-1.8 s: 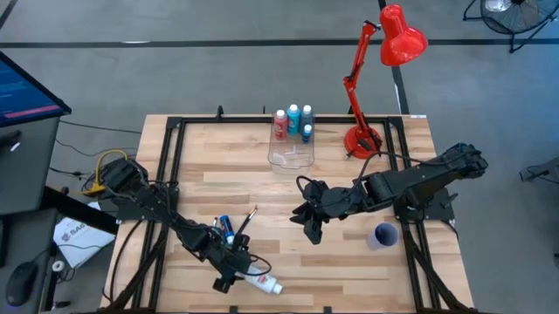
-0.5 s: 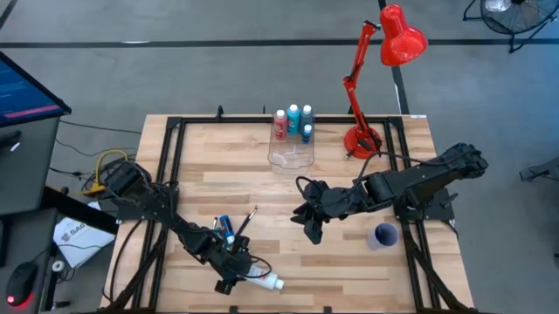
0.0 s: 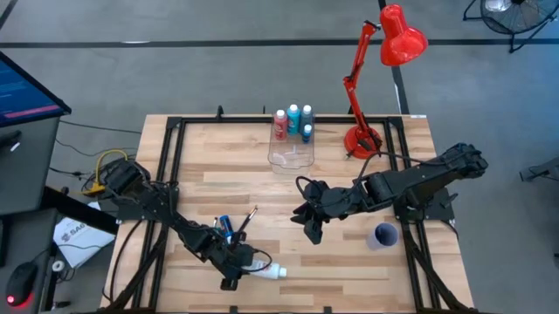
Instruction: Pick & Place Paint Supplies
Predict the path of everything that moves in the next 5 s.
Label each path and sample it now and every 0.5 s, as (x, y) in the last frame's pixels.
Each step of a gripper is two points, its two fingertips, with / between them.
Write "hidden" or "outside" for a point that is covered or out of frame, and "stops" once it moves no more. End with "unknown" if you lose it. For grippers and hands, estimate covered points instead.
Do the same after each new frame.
large white paint bottle: (263, 270) (272, 244) (262, 216) (258, 195) (257, 187) (257, 181) (260, 169) (264, 156) stops
robot's left gripper: (251, 262)/(249, 274) (260, 241)/(261, 252) (255, 213)/(257, 223) (250, 196)/(252, 205) (251, 191)/(253, 201) (251, 186)/(253, 195) (256, 176)/(257, 184) (260, 162)/(261, 169) stops
robot's right gripper: (291, 220)/(293, 214) (290, 218)/(292, 212) (283, 201)/(285, 196) (284, 169)/(285, 165) (280, 171)/(282, 163) (277, 175)/(280, 163) (276, 165)/(281, 152) (275, 153)/(282, 140) (266, 143)/(274, 132) (266, 147)/(272, 138) (267, 146)/(271, 140)

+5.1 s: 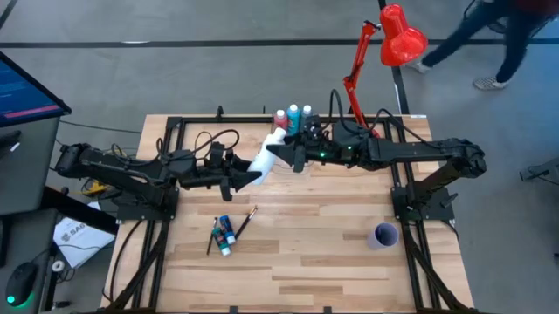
large white paint bottle: (266, 156) (266, 164) (273, 161) (286, 153) (291, 148) (292, 144) (294, 139) (295, 137) (295, 137) stops
robot's left gripper: (261, 165)/(262, 172) (262, 169)/(262, 176) (257, 194)/(257, 205) (250, 205)/(252, 216) (249, 206)/(252, 218) (249, 202)/(253, 214) stops
robot's right gripper: (267, 147)/(271, 140) (267, 148)/(271, 143) (268, 148)/(271, 143) (282, 147)/(290, 142) (288, 137)/(298, 133) (289, 131)/(299, 127) (290, 124)/(300, 122) (289, 127)/(299, 125) (294, 120)/(303, 119) (291, 127)/(301, 126) (294, 123)/(304, 122)

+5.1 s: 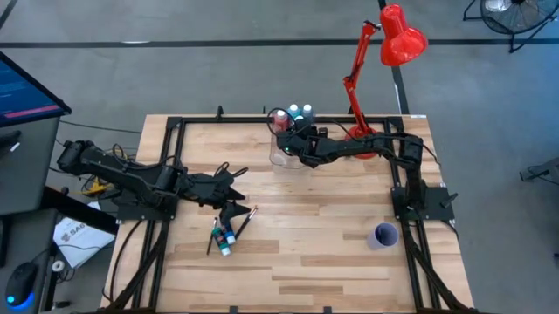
robot's left gripper: (246, 199)/(251, 210) (245, 199)/(251, 210) (245, 199)/(251, 210) (245, 199)/(250, 210) (245, 199)/(250, 210) (245, 199)/(250, 210) (245, 199)/(250, 210) (244, 203)/(249, 214) (245, 205)/(249, 216) (262, 230)/(263, 240) (262, 231)/(265, 243)
robot's right gripper: (294, 123)/(304, 122) (292, 124)/(304, 122) (290, 125)/(303, 123) (286, 127)/(305, 124) (273, 128)/(293, 120) (270, 129)/(290, 120) (270, 130)/(291, 119) (283, 181)/(298, 161) (294, 228)/(303, 203) (309, 239)/(314, 213) (309, 239)/(307, 216)

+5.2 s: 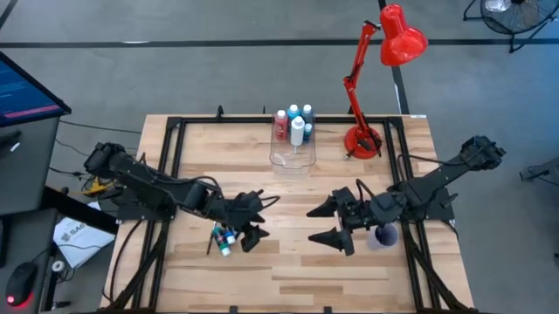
short black paintbrush: (211, 236) (211, 236) (211, 236) (211, 236) (211, 236) (211, 236) (211, 236) (211, 236) (211, 236) (205, 236) (197, 235)
robot's left gripper: (265, 223)/(269, 235) (265, 224)/(268, 237) (265, 222)/(270, 234) (265, 221)/(270, 233) (264, 222)/(268, 235) (227, 216)/(228, 230) (223, 214)/(219, 227) (226, 218)/(220, 230) (230, 221)/(223, 233) (223, 221)/(217, 233) (228, 222)/(222, 234)
robot's right gripper: (309, 239)/(307, 217) (313, 237)/(317, 219) (309, 235)/(310, 213) (309, 236)/(310, 212) (308, 237)/(307, 211) (305, 229)/(303, 202) (296, 206)/(300, 182) (290, 203)/(295, 181) (278, 207)/(283, 186) stops

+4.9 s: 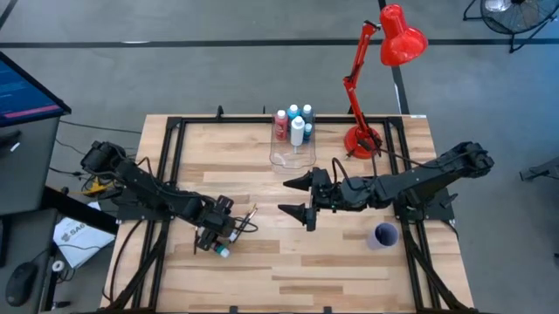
small dark blue paint bottle: (224, 229) (224, 230) (229, 226) (237, 214) (249, 195) (255, 182) (264, 176) (269, 179) stops
robot's left gripper: (228, 222)/(222, 234) (221, 220)/(217, 233) (222, 224)/(220, 230) (229, 216)/(229, 223) (251, 198)/(251, 203) (255, 192)/(254, 197) (269, 188)/(268, 192) (273, 192)/(271, 195) stops
robot's right gripper: (278, 205)/(283, 184) (277, 200)/(283, 180) (276, 195)/(282, 177) (276, 189)/(282, 177) (275, 178)/(282, 169) (275, 178)/(282, 169) (275, 174)/(282, 166) (273, 174)/(278, 169) (273, 175)/(276, 169) (273, 182)/(277, 175) (273, 175)/(277, 169)

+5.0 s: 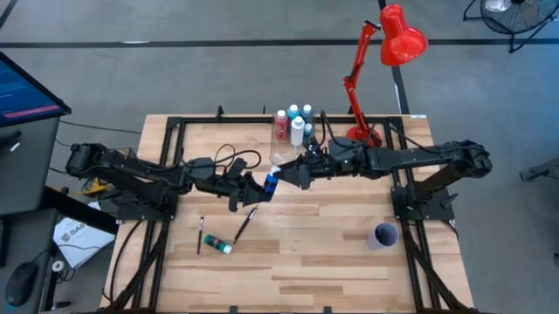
small dark blue paint bottle: (271, 182) (271, 182) (271, 182) (271, 182) (271, 182) (270, 174) (276, 161) (287, 148) (290, 147) stops
robot's left gripper: (273, 194)/(271, 197) (272, 194)/(271, 197) (272, 194)/(271, 198) (272, 194)/(271, 198) (272, 195)/(271, 198) (268, 209)/(265, 213) (262, 221)/(259, 227) (259, 207)/(262, 211) (261, 199)/(264, 202) (258, 213)/(261, 217) (259, 212)/(262, 217)
robot's right gripper: (273, 175)/(277, 169) (270, 181)/(275, 175) (267, 180)/(271, 173) (267, 181)/(270, 176) (268, 180)/(270, 178) (268, 176)/(270, 173) (276, 152)/(281, 150) (290, 138)/(297, 136) (283, 141)/(290, 139) (283, 140)/(290, 139) (287, 133)/(295, 134)

